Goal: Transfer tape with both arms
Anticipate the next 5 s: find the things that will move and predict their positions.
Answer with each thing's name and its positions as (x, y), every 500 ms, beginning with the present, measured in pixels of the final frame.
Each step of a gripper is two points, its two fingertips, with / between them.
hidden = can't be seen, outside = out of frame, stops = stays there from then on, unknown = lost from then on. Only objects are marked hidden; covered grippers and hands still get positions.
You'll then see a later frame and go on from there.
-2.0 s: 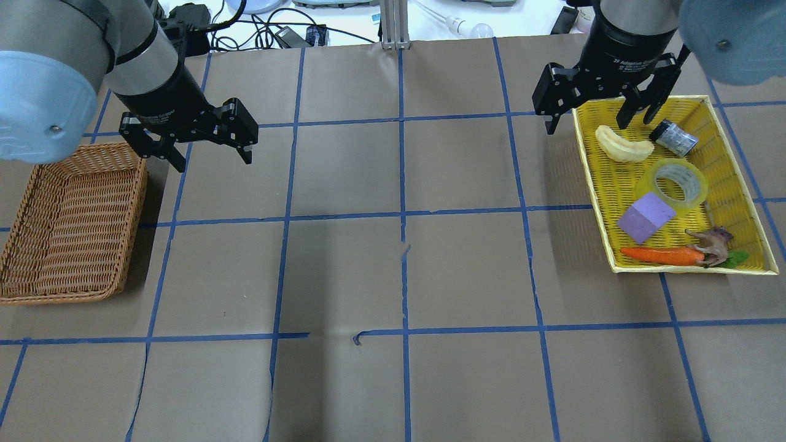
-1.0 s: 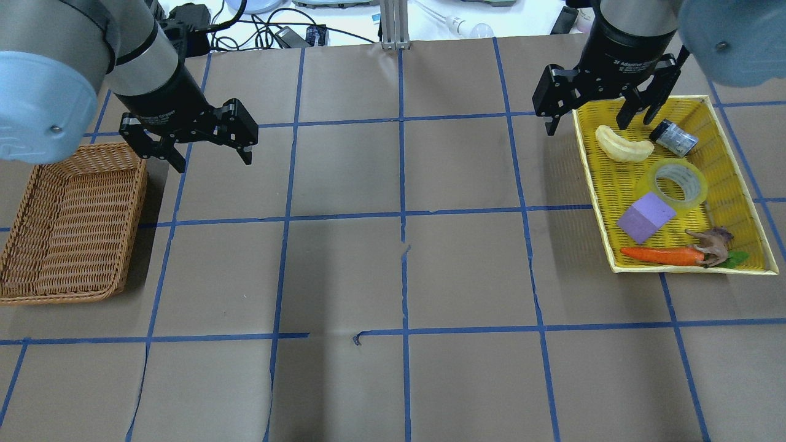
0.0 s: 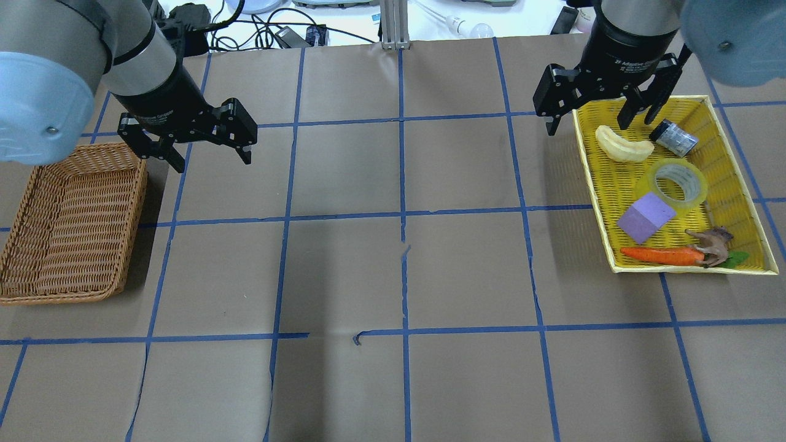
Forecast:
yellow tape roll: (675, 185) (675, 185) (675, 185) (675, 185) (675, 185) (675, 185) (675, 185) (675, 185) (679, 184) (650, 151) (608, 107)
robot's right gripper: (552, 130)/(617, 125) (551, 130)/(616, 125) (552, 131)/(617, 125) (555, 131)/(618, 124) (609, 125)/(665, 115) (658, 132)/(703, 117) (676, 160)/(710, 143) (677, 184)/(700, 171) (684, 185)/(691, 181) (694, 142)/(703, 137) (619, 101)/(628, 97)

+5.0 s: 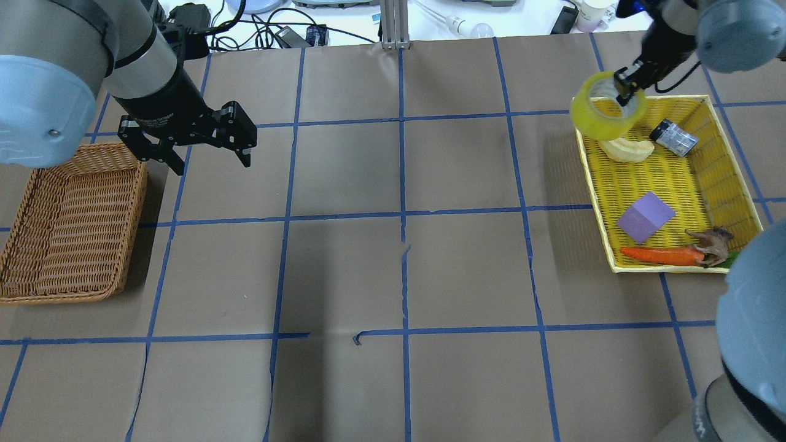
yellow tape roll: (608, 107) (487, 119) (410, 136) (398, 153) (393, 160) stops
robot's left gripper: (185, 170)/(246, 162) (185, 170)/(245, 162) (184, 170)/(245, 162) (185, 170)/(245, 162) (186, 170)/(247, 162) (184, 171)/(245, 163) (191, 144)/(248, 135) (250, 114)/(297, 100) (314, 123)/(355, 109) (344, 148)/(382, 138) (353, 158)/(390, 149)
robot's right gripper: (619, 101)/(628, 97) (502, 115)/(512, 113) (429, 134)/(439, 132) (409, 154)/(418, 152) (398, 147)/(429, 140) (414, 114)/(459, 105) (471, 83)/(528, 78) (494, 85)/(556, 80) (506, 86)/(571, 82) (508, 91)/(573, 88) (507, 94)/(573, 90)

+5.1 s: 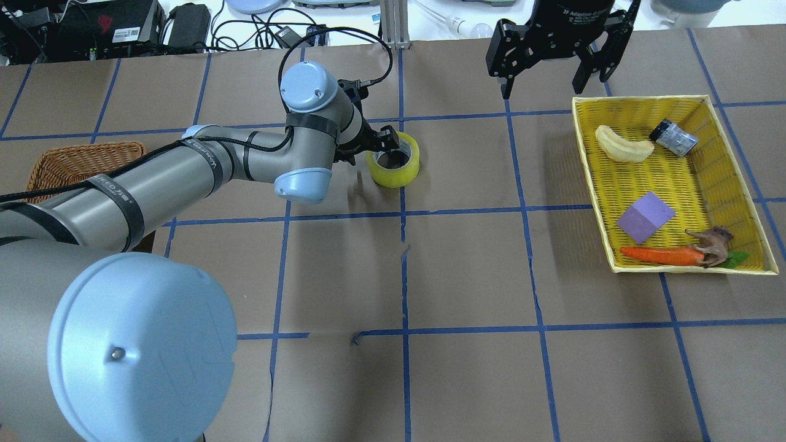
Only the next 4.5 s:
yellow tape roll: (393, 160) (389, 157) (364, 136) (224, 117) (86, 168) (68, 206) (73, 219) (76, 232) stops
robot's left gripper: (353, 160)/(390, 151) (364, 165)/(380, 162) (337, 142)/(347, 140) (193, 113)/(203, 112) (59, 166)/(69, 166) (41, 207)/(50, 206) (31, 208)/(51, 206) outside/(37, 171) (85, 121)/(145, 116) (174, 125)/(236, 125)

